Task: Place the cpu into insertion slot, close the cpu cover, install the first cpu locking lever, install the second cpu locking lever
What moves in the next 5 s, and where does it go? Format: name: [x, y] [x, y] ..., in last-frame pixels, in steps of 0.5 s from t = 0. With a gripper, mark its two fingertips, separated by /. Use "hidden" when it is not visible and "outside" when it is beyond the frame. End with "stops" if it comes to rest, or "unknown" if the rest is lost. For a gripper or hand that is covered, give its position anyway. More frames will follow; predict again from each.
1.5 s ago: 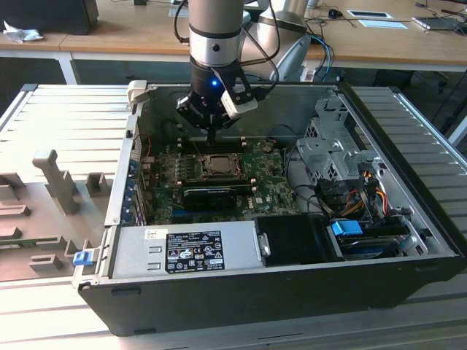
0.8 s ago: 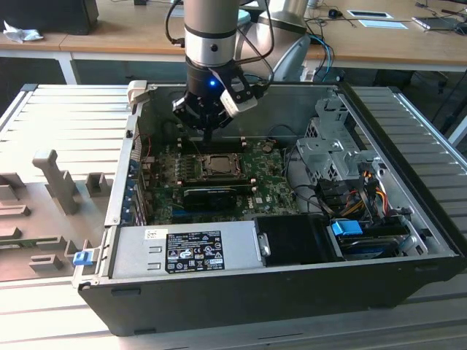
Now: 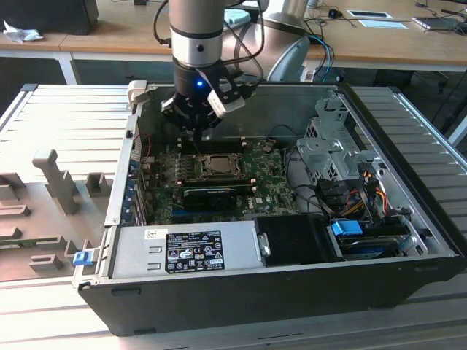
metal cpu locking lever: [196, 148] [196, 148] [196, 148] [196, 148] [196, 148] [197, 148] [198, 148] [200, 148] [204, 148] [208, 148] [213, 148]
gripper: [195, 144]/[195, 144] [188, 144]/[187, 144] [184, 143]/[184, 143] [183, 141]/[183, 141] [183, 138]/[183, 138] [187, 138]/[187, 138] [189, 138]/[189, 138] [191, 138]/[191, 138] [193, 138]/[193, 138] [195, 138]/[195, 138] [199, 138]/[199, 138]

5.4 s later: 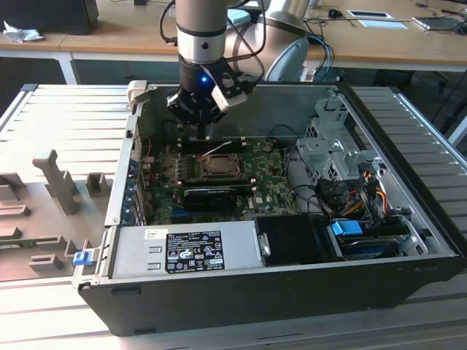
gripper: [201, 138]/[201, 138] [203, 138]/[203, 138] [205, 138]/[205, 138] [209, 138]/[209, 138] [211, 139]/[210, 139] [211, 139]/[211, 139] [213, 140]/[212, 140] [216, 142]/[216, 142] [220, 143]/[220, 143] stops

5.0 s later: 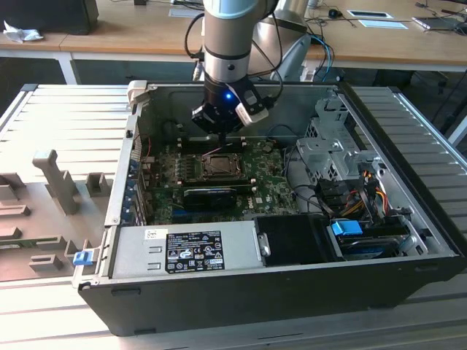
gripper: [221, 145]/[221, 145] [222, 145]/[221, 145] [222, 145]/[221, 145] [223, 146]/[222, 146] [224, 147]/[224, 147] [226, 148]/[225, 148] [226, 150]/[226, 150] stops

